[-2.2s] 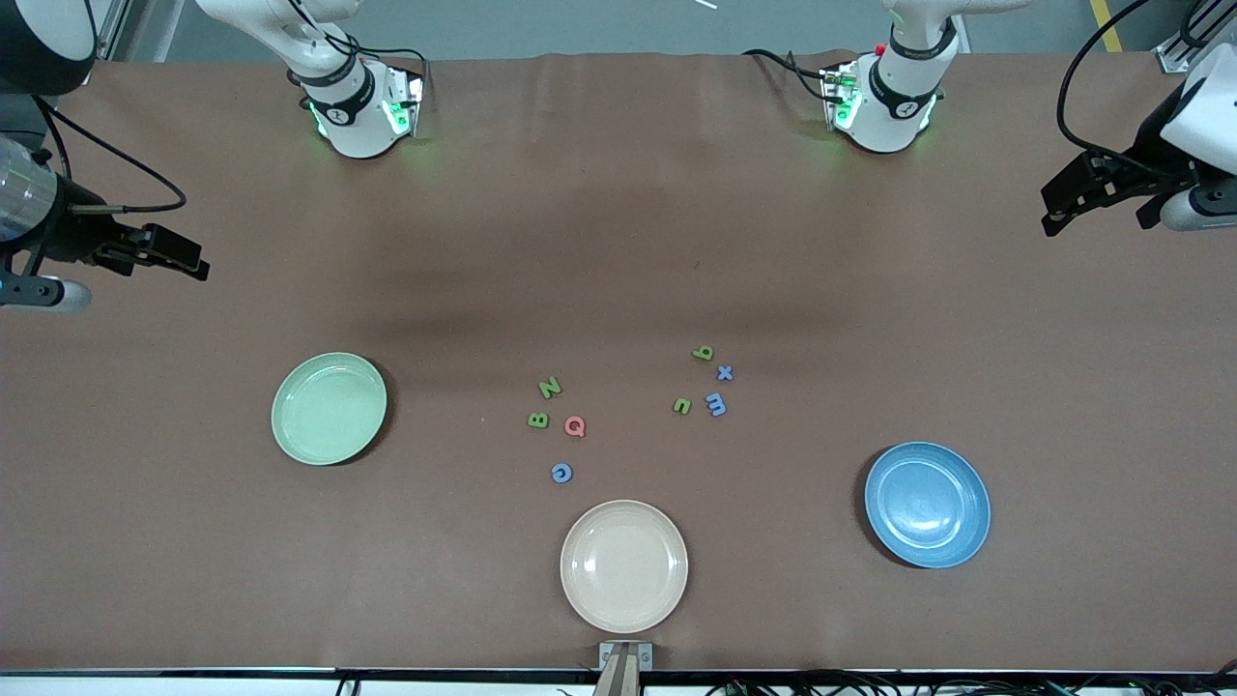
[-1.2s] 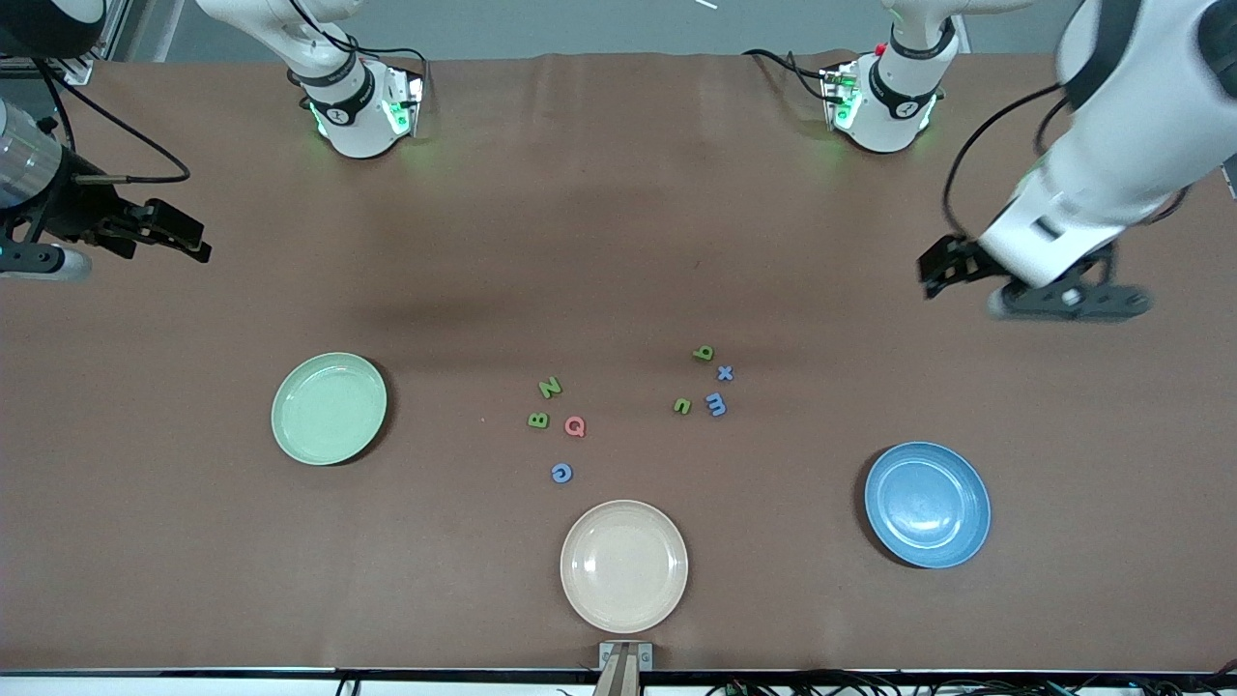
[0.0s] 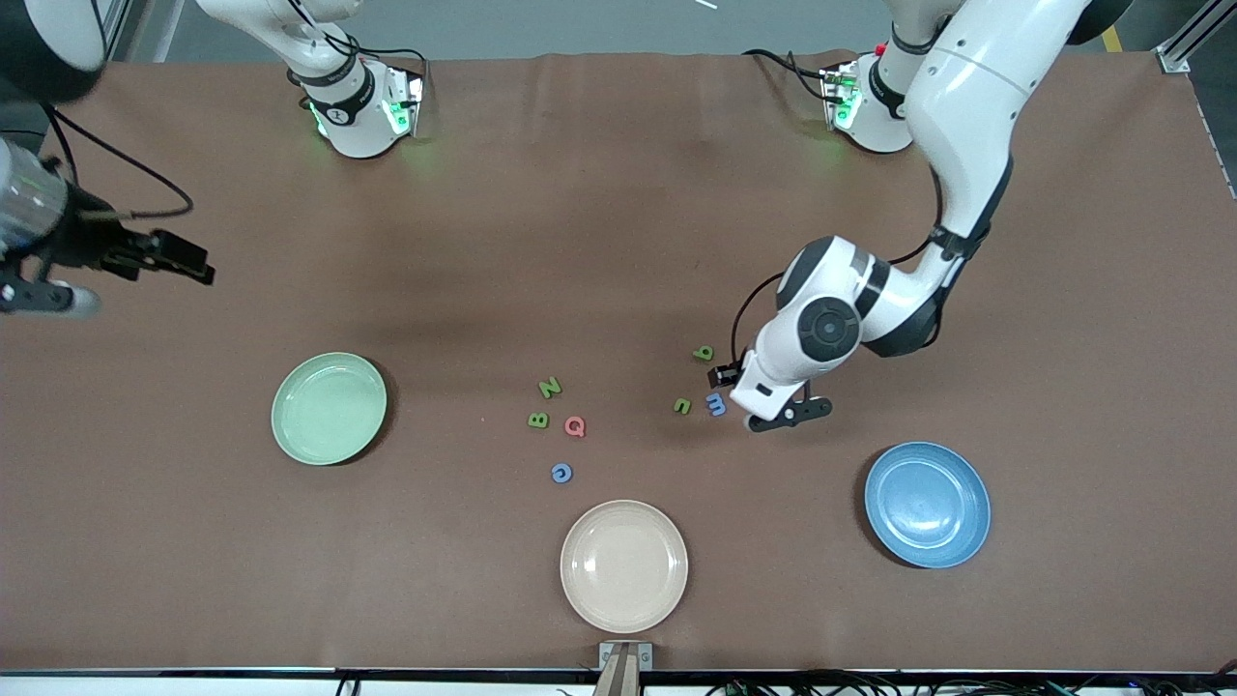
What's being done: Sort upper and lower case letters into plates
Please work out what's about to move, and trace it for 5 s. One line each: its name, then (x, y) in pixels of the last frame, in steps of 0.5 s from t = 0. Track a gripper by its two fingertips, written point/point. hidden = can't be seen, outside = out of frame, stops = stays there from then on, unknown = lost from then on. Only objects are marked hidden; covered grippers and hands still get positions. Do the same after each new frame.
red letter Q: (574, 425) (574, 425) (574, 425) (574, 425) (574, 425) (574, 425) (574, 425) hidden (400, 447) hidden hidden
blue letter m: (715, 404) hidden hidden hidden hidden hidden (920, 503) stops
robot's left gripper: (722, 381)/(764, 371) (717, 399)/(748, 390) (701, 402)/(729, 393) (708, 404)/(723, 399) (795, 472)/(809, 468) (891, 495)/(907, 494) (916, 498)/(958, 498) (821, 464)/(876, 460) (757, 403)/(806, 398) (717, 371)/(754, 367) (712, 370)/(745, 366)
robot's right gripper: (140, 273)/(208, 277) (246, 351)/(307, 355) (437, 385)/(491, 396) (507, 424)/(554, 432) (547, 421)/(589, 428) (555, 418)/(589, 423) (556, 421)/(583, 425) (536, 434)/(555, 437) (383, 443)/(404, 443) (326, 399)/(345, 398) (325, 385)/(354, 383)

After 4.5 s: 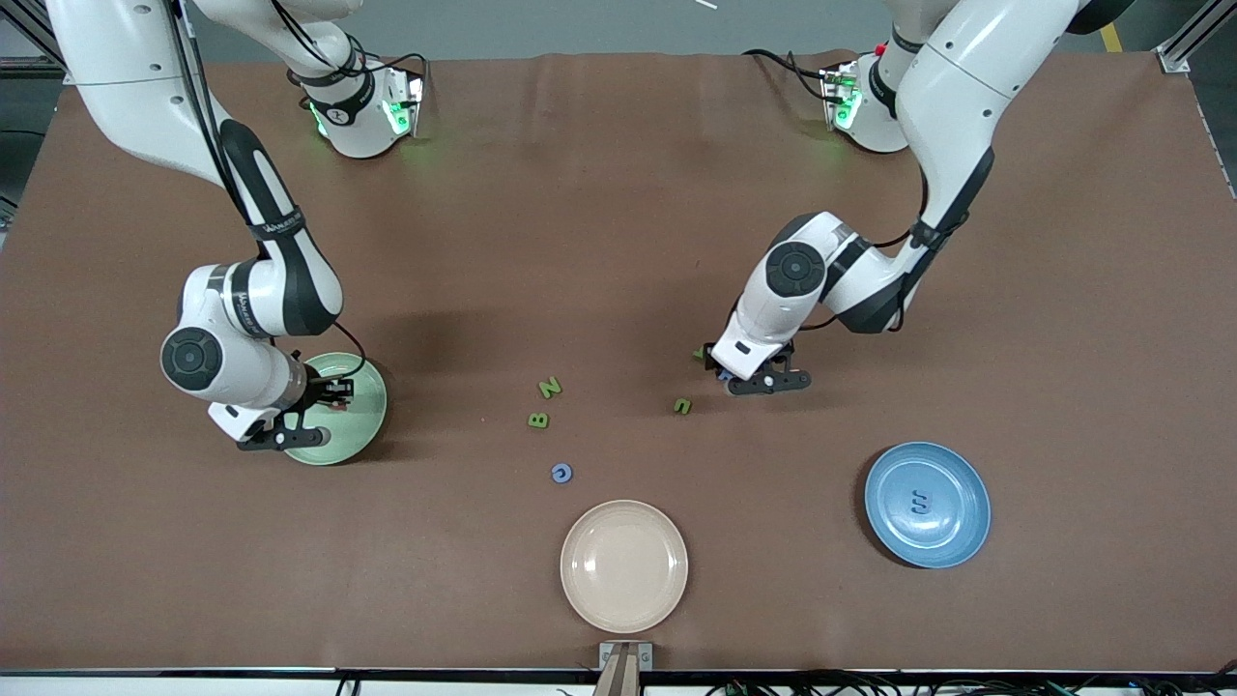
blue letter x: (725, 371) hidden hidden hidden hidden hidden hidden (914, 470) stops
robot's left gripper: (718, 372)/(755, 368) (713, 370)/(746, 366) (714, 374)/(740, 372) (734, 397)/(749, 396) (846, 445)/(862, 446) (914, 462)/(931, 466) (896, 460)/(948, 471) (783, 417)/(836, 416) (706, 374)/(750, 367) (699, 364)/(736, 358) (693, 366)/(727, 359)
robot's right gripper: (326, 400)/(345, 398) (325, 384)/(353, 383) (337, 399)/(389, 400) (465, 401)/(515, 412) (516, 411)/(558, 422) (529, 419)/(550, 424) (491, 434)/(509, 438) (347, 436)/(367, 436) (305, 410)/(324, 408) (303, 407)/(332, 402) (359, 405)/(409, 407)

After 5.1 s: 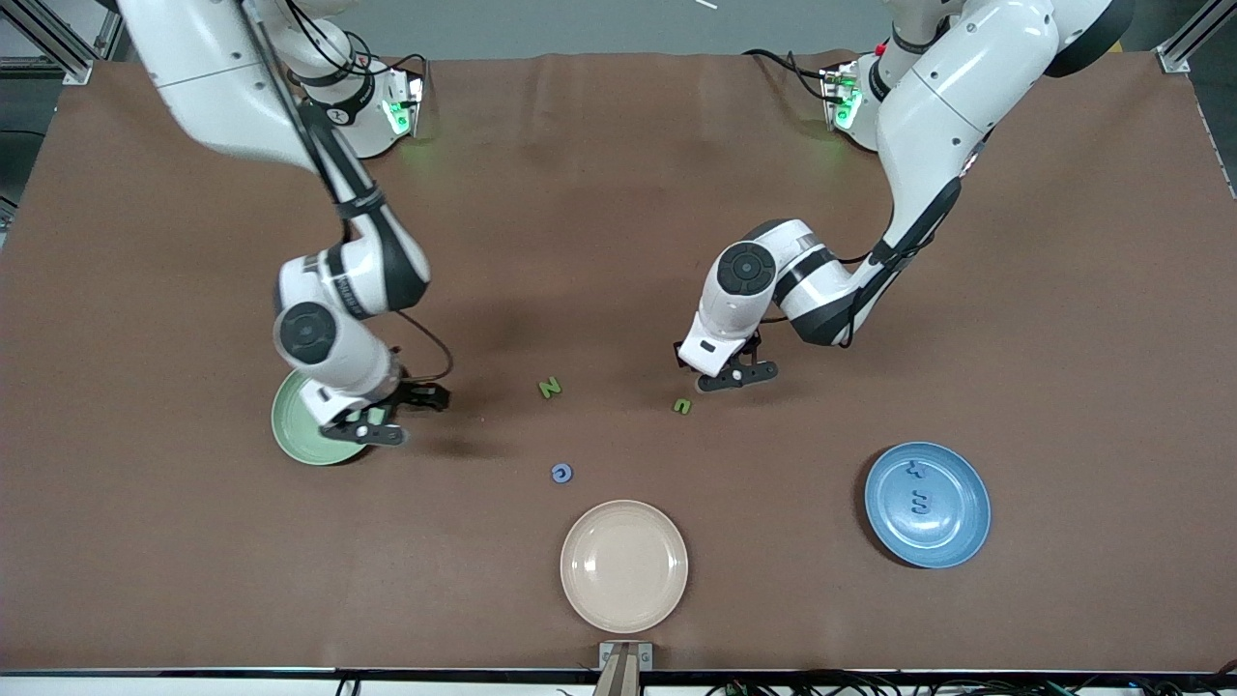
green letter N: (549, 387) hidden hidden hidden hidden hidden hidden (361, 402) hidden hidden hidden
robot's left gripper: (692, 366)/(725, 359) (688, 362)/(717, 356) (698, 361)/(706, 360) (696, 373)/(702, 371) (677, 397)/(704, 393) (666, 399)/(692, 397) (671, 402)/(695, 401) (677, 410)/(699, 408) (687, 420)/(701, 419) (822, 473)/(838, 472) (917, 468)/(933, 470)
robot's right gripper: (382, 402)/(432, 406) (488, 386)/(535, 400) (517, 393)/(564, 390) (537, 389)/(572, 381) (541, 392)/(558, 388) (410, 422)/(428, 417) (321, 411)/(338, 404) (353, 404)/(370, 395) (349, 416)/(400, 407) (451, 409)/(501, 423) (521, 437)/(571, 450)

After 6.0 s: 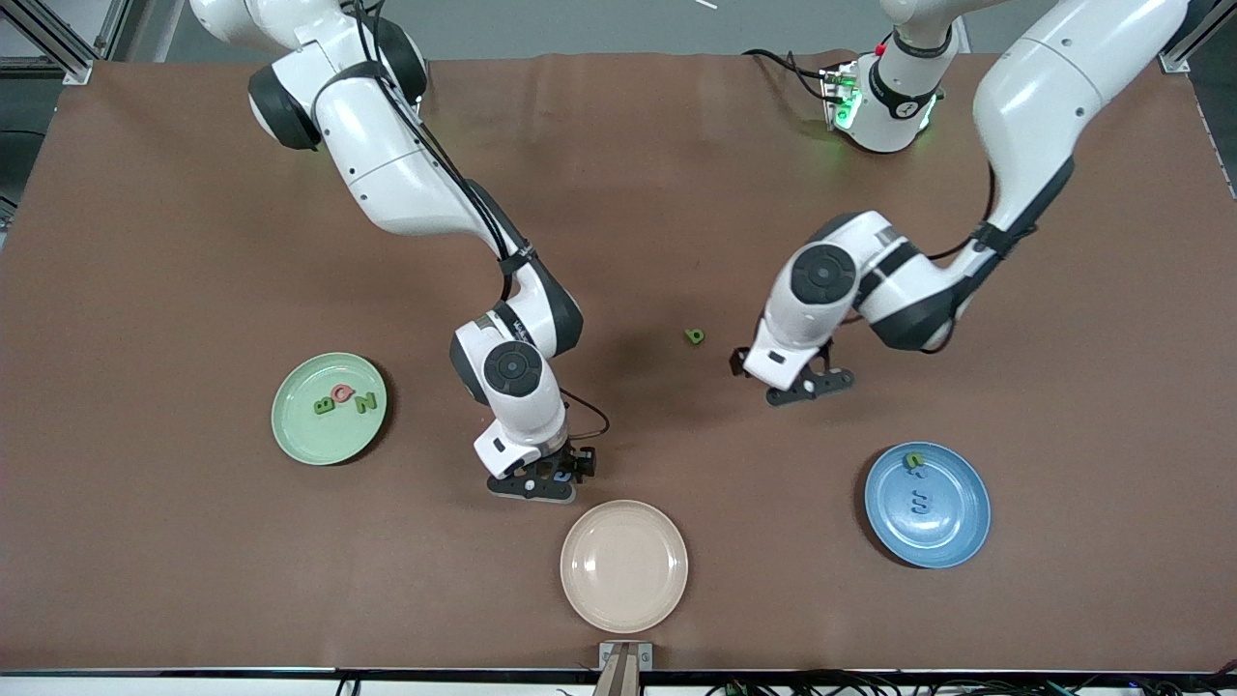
robot's left gripper: (748, 373)/(798, 360) (690, 342)/(728, 320) (682, 348)/(713, 324) (682, 343)/(705, 325) (686, 344)/(697, 336) (715, 398)/(727, 389) (833, 456)/(848, 450) (910, 466)/(926, 464) stops
robot's right gripper: (537, 474)/(579, 478) (550, 475)/(572, 477) (524, 471)/(544, 472) (388, 469)/(410, 466) (318, 440)/(337, 435) (324, 422)/(343, 417) (313, 426)/(350, 416) (274, 407)/(329, 398) (205, 363)/(265, 358) (149, 351)/(219, 346) (126, 347)/(199, 344)

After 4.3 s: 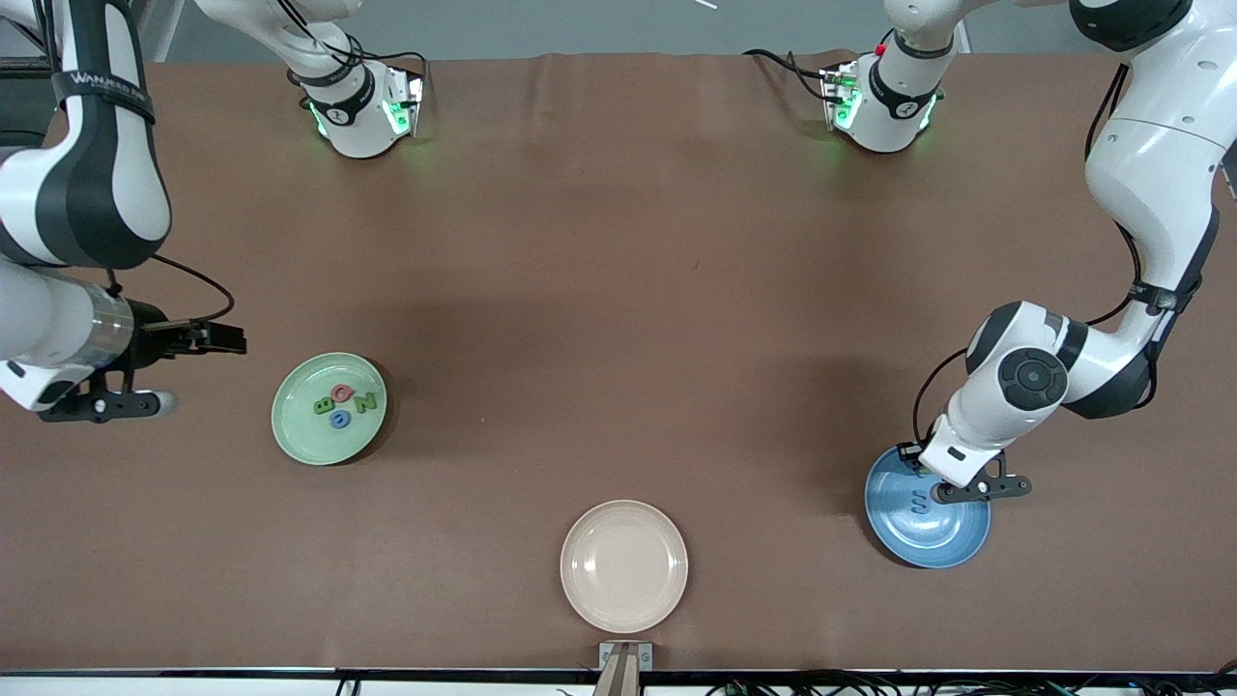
robot's left gripper: (917, 466)/(933, 465) (918, 467)/(934, 465) (917, 466)/(933, 465) (917, 465)/(934, 464) (920, 465)/(940, 465) (910, 474)/(965, 470) (940, 456)/(1004, 452) (1024, 413)/(1095, 410) (1007, 404)/(1081, 404) (958, 392)/(1034, 397) (931, 372)/(1007, 371)
robot's right gripper: (177, 351)/(242, 346) (129, 349)/(202, 345) (136, 343)/(207, 339) (128, 325)/(199, 321) (122, 297)/(196, 293) (114, 280)/(188, 276) (104, 263)/(180, 259) (106, 257)/(182, 252) stops

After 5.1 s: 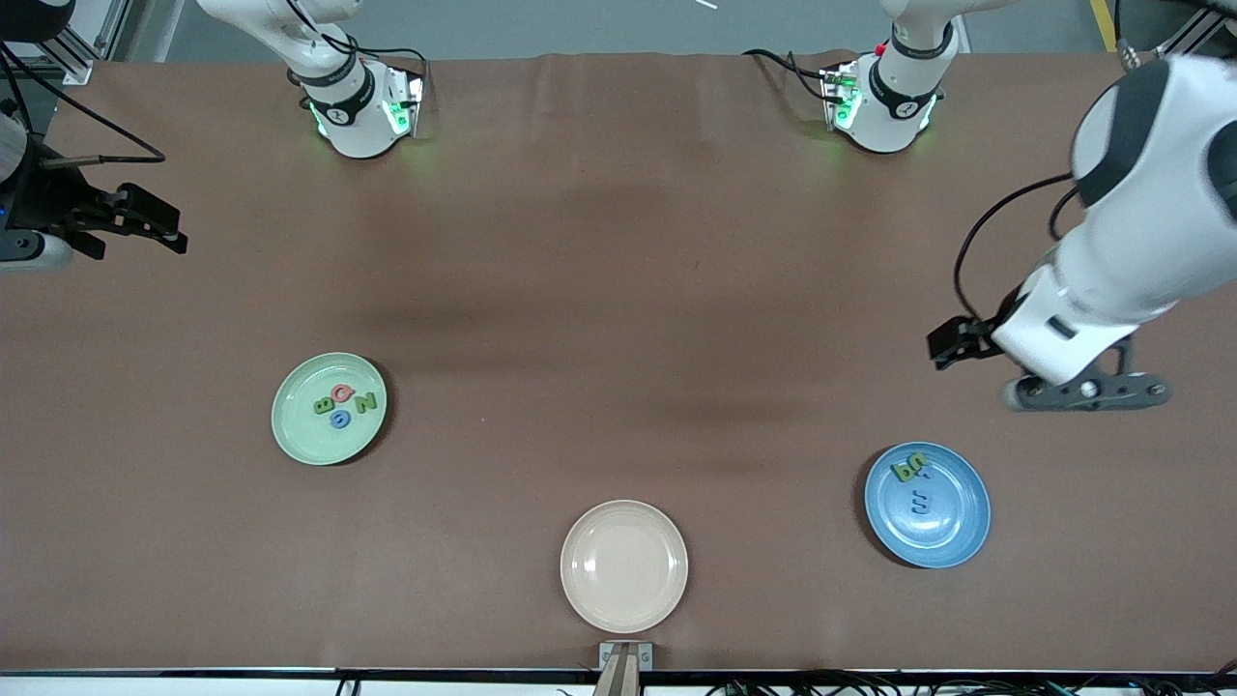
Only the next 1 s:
robot's left gripper: (942, 363)/(1020, 362) (1045, 291)/(1133, 290) (1031, 236)/(1113, 236)

